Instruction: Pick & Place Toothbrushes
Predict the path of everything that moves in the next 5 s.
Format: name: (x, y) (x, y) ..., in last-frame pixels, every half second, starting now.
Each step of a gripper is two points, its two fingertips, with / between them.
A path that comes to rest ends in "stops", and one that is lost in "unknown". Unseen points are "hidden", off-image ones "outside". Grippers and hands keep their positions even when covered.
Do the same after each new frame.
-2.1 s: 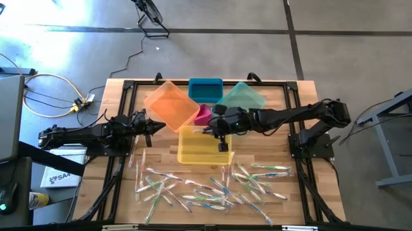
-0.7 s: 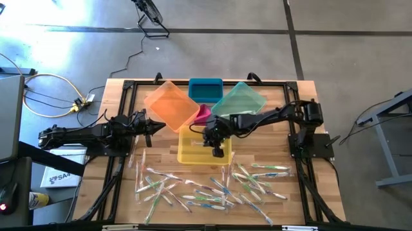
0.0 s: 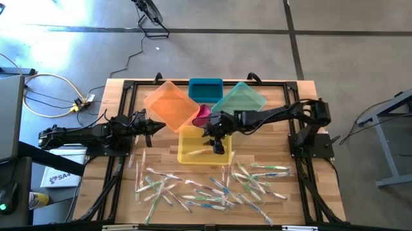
robot's right gripper: (204, 143)/(203, 137) (212, 128)/(212, 127) (210, 127)/(210, 127) (200, 122)/(200, 122) (199, 123)/(199, 123) (200, 122)/(200, 122) (200, 121)/(200, 121) (200, 121)/(200, 121) (200, 121)/(200, 121) (199, 121)/(199, 121) (207, 120)/(207, 120)

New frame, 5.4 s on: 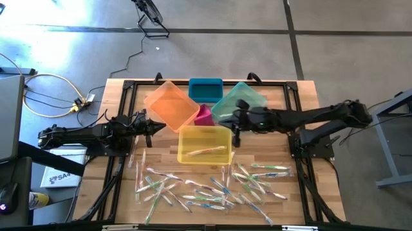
robot's right gripper: (220, 122)/(220, 122) (233, 122)/(233, 122) (236, 122)/(236, 122) (251, 137)/(251, 137) (260, 150)/(260, 150) (272, 160)/(272, 160) (272, 162)/(272, 162) (268, 166)/(270, 160) (265, 169)/(267, 161) (265, 168)/(266, 160) (264, 165)/(265, 161)

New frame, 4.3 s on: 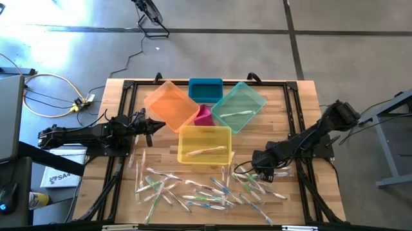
green wrapped toothbrush: (271, 167) (271, 167) hidden hidden hidden hidden (238, 102) hidden hidden hidden hidden
robot's right gripper: (265, 170)/(267, 162) (264, 166)/(265, 160) (264, 164)/(265, 162) (264, 161)/(264, 161) (258, 143)/(258, 143) (246, 117)/(246, 117) (230, 101)/(230, 101) (229, 100)/(229, 100) (234, 108)/(234, 108) (239, 110)/(239, 110) (237, 109)/(237, 109)

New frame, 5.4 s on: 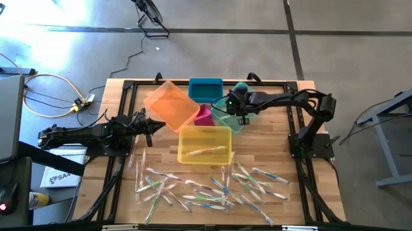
robot's right gripper: (238, 109)/(238, 105) (236, 109)/(235, 107) (234, 114)/(234, 114) (246, 121)/(246, 121) (257, 136)/(257, 136) (259, 148)/(260, 147) (266, 160)/(266, 160) (271, 168)/(271, 168) (271, 167)/(271, 167) (269, 172)/(270, 172) (276, 174)/(277, 173)

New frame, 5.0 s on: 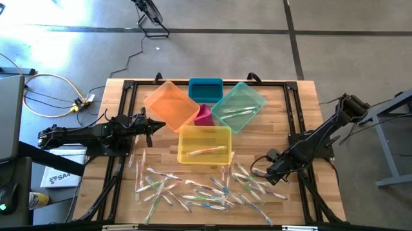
blue wrapped toothbrush: (271, 175) (271, 175) (271, 175) (271, 175) (272, 174) (274, 173) (271, 165) (261, 148) (247, 126) (236, 114) (234, 105)
robot's left gripper: (166, 125)/(166, 125) (166, 125)/(166, 125) (166, 125)/(166, 125) (166, 125)/(166, 125) (166, 125)/(166, 125) (166, 125)/(166, 125) (166, 125)/(166, 125) (165, 121)/(165, 121) (164, 117)/(164, 117) (164, 117)/(164, 117) (162, 112)/(162, 112)
robot's right gripper: (276, 174)/(277, 173) (276, 177)/(280, 173) (281, 180)/(285, 177) (279, 185)/(282, 181) (281, 182)/(282, 181) (281, 181)/(281, 181) (278, 174)/(279, 174) (264, 156)/(264, 156) (247, 131)/(248, 130) (235, 115)/(235, 114) (234, 107)/(235, 106)

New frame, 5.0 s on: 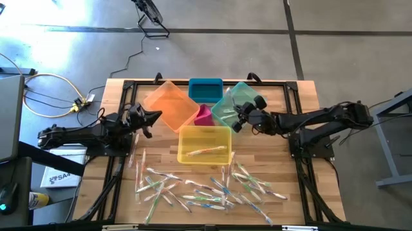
blue wrapped toothbrush: (234, 105) (232, 102) (229, 105) (228, 108) (227, 110) stops
robot's left gripper: (162, 112)/(162, 112) (167, 118)/(167, 118) (172, 120)/(172, 120) (182, 109)/(182, 109) (196, 103)/(196, 103) (204, 102)/(204, 102) (212, 103)/(212, 103) (213, 101)/(213, 105) (217, 107)/(216, 112) (220, 109)/(219, 114) (223, 107)/(222, 112)
robot's right gripper: (234, 107)/(235, 106) (231, 105)/(231, 105) (229, 109)/(229, 109) (228, 110)/(228, 110) (227, 113)/(227, 113) stops

